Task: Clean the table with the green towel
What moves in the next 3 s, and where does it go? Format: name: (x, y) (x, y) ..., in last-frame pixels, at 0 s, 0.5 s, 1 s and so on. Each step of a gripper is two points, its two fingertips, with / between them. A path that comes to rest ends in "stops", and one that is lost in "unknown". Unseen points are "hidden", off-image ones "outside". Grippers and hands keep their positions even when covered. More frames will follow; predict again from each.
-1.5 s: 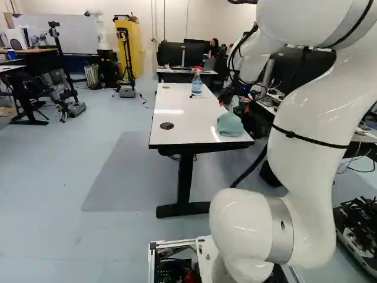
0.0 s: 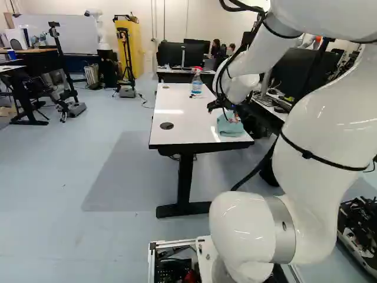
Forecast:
robot's right gripper: (211, 113)/(233, 116) (205, 117)/(228, 120) (200, 122)/(223, 123) (196, 126)/(221, 126) (194, 128)/(219, 128) stops

